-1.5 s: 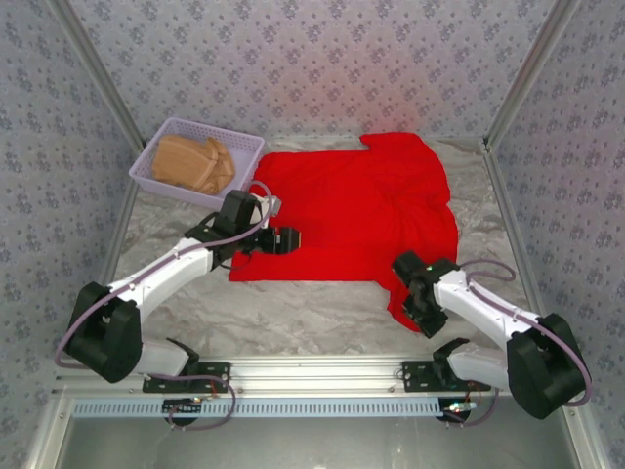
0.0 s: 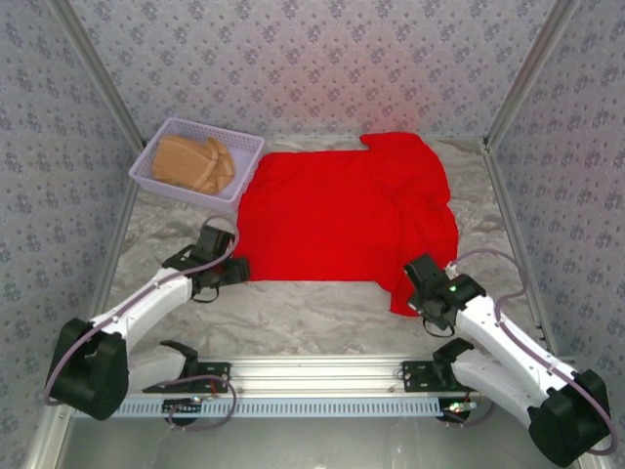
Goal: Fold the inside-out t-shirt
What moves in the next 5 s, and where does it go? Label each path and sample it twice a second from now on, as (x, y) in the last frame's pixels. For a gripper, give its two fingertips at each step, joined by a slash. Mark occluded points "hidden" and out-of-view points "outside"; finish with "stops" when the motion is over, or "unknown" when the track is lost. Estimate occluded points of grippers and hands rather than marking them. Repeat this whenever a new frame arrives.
red t-shirt: (355, 217) (357, 218) (358, 218) (361, 221) (366, 222) (368, 216) (367, 212) stops
robot's left gripper: (220, 273)/(243, 269) (227, 281)/(240, 278) (238, 277)/(238, 277) (239, 280)/(239, 280) (247, 269)/(247, 269) (255, 228)/(255, 228) (248, 231)/(248, 231) (249, 232)/(249, 232) (250, 233)/(250, 233) (249, 227)/(255, 225) (252, 235)/(270, 231)
robot's right gripper: (426, 307)/(427, 307) (427, 297)/(427, 297) (438, 301)/(439, 302) (460, 304)/(460, 304) (476, 274)/(476, 274) (446, 222)/(447, 222) (441, 194)/(442, 194) (436, 188)/(436, 189) (444, 184)/(445, 184) (429, 184)/(432, 185) (421, 208)/(434, 215)

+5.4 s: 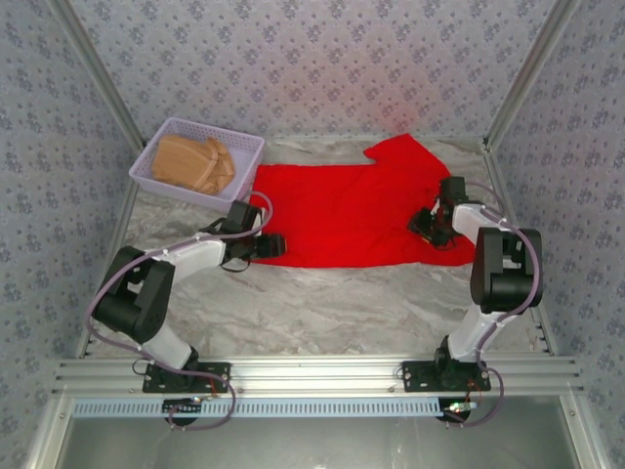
red t-shirt: (367, 210) (367, 210) (367, 208) (367, 209) (367, 209) (367, 209) (367, 210) (366, 215) (366, 215) (364, 229) (364, 245)
robot's left gripper: (264, 250)/(282, 247) (262, 257)/(280, 254) (262, 256)/(280, 254) (259, 254)/(277, 252) (263, 252)/(281, 250) (263, 255)/(281, 253) (261, 258)/(279, 256) (256, 263)/(276, 262) (263, 245)/(284, 243) (256, 272)/(277, 270) (245, 279)/(268, 275)
robot's right gripper: (411, 229)/(423, 237) (414, 220)/(417, 223) (395, 189)/(399, 192) (421, 201)/(432, 208) (444, 227)/(461, 236) (451, 233)/(463, 237) (469, 238)/(470, 238) (460, 229)/(476, 234) (418, 231)/(431, 237) (419, 243)/(432, 249) (416, 263)/(432, 269)

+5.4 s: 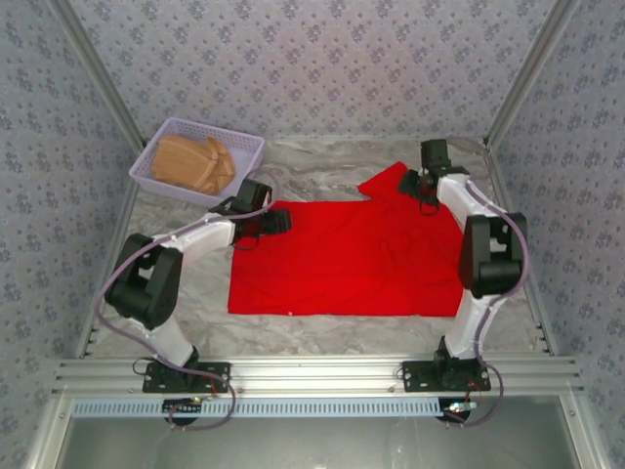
robot's left gripper: (264, 225)/(286, 221) (261, 240)/(283, 238) (269, 240)/(291, 238) (270, 235)/(292, 234) (270, 234)/(292, 233) (263, 229)/(285, 227) (252, 208)/(274, 207) (252, 211)/(270, 212) (261, 209)/(267, 210) (263, 202)/(264, 202) (262, 200)/(262, 200)
robot's right gripper: (405, 188)/(421, 195) (407, 205)/(421, 211) (419, 198)/(435, 205) (411, 179)/(425, 184) (404, 173)/(418, 178) (412, 178)/(413, 178) (414, 178)/(414, 178) (413, 178)/(413, 178) (413, 178)/(414, 178) (427, 157)/(427, 157) (424, 155)/(424, 155)

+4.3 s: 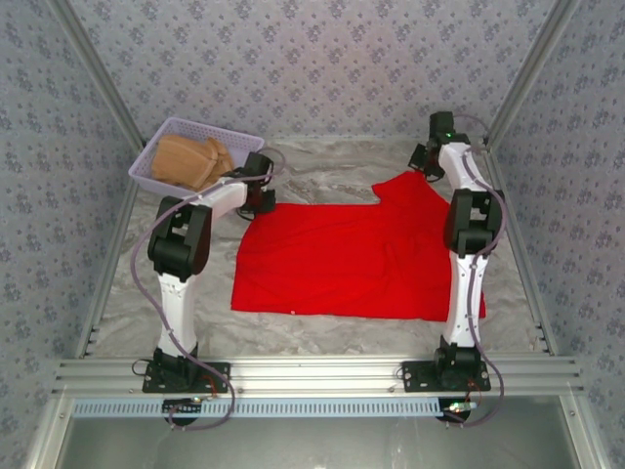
red t-shirt: (365, 255) (365, 254) (365, 255) (364, 264) (364, 272) (363, 279) stops
robot's left gripper: (263, 207)/(264, 207) (263, 198)/(263, 198) (261, 200)/(261, 200) (250, 235)/(250, 235) (257, 246)/(257, 246) (253, 266)/(256, 266) (244, 255)/(261, 255) (248, 261)/(258, 260) (252, 252)/(254, 252) (243, 259)/(262, 261) (256, 250)/(279, 252)
robot's right gripper: (420, 168)/(421, 168) (425, 154)/(426, 154) (432, 176)/(433, 176) (449, 241)/(450, 242) (457, 251)/(457, 251) (455, 266)/(455, 267) (443, 258)/(456, 266) (417, 252)/(430, 258) (415, 255)/(428, 261) (418, 245)/(433, 252) (410, 244)/(420, 248)

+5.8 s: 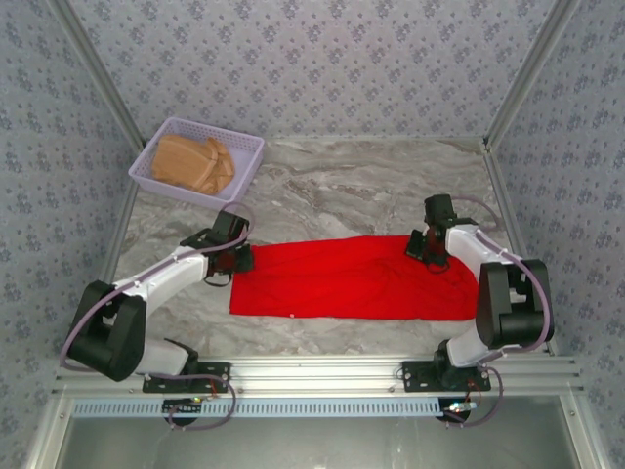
red t-shirt: (363, 279) (363, 279) (363, 279) (363, 279) (363, 279) (361, 279) (359, 279) (350, 278) (325, 277) stops
robot's left gripper: (243, 262)/(248, 261) (240, 267)/(240, 267) (229, 284)/(242, 282) (248, 258)/(265, 258) (249, 259)/(268, 259) (236, 262)/(255, 260) (236, 254)/(259, 252) (242, 269)/(265, 266) (206, 269)/(230, 259) (227, 256)/(251, 249) (231, 255)/(254, 249)
robot's right gripper: (414, 256)/(415, 256) (419, 253)/(419, 253) (422, 260)/(422, 260) (392, 308)/(401, 310) (394, 273)/(408, 278) (391, 279)/(405, 284) (388, 264)/(411, 270) (379, 264)/(399, 271) (342, 260)/(365, 261) (396, 252)/(429, 258) (394, 257)/(425, 260)

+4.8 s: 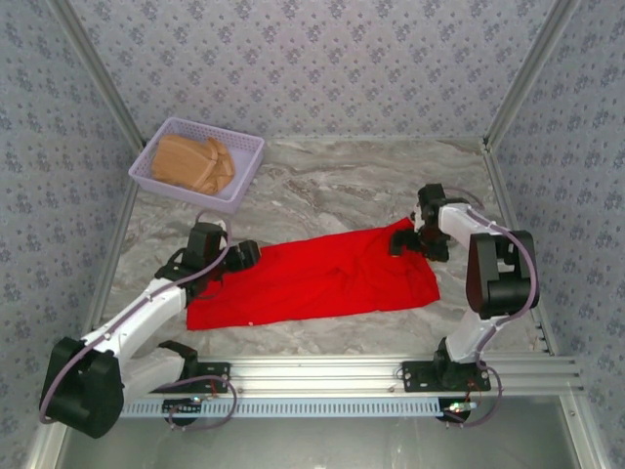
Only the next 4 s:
red t-shirt: (319, 277) (329, 277) (338, 277) (348, 277) (365, 269) (371, 266) (363, 270) (363, 270) (351, 274)
robot's left gripper: (230, 255)/(254, 249) (230, 255)/(254, 249) (230, 255)/(254, 249) (232, 265)/(256, 260) (256, 273)/(279, 273) (255, 271)/(279, 271) (256, 273)/(278, 273) (262, 276)/(276, 276) (263, 276)/(273, 275)
robot's right gripper: (395, 254)/(428, 259) (396, 260)/(419, 261) (398, 262)/(401, 262) (438, 257)/(439, 257) (463, 227)/(463, 227) (399, 238)/(400, 238) (391, 248)/(392, 248) (389, 248)/(389, 247) (372, 246)/(373, 245)

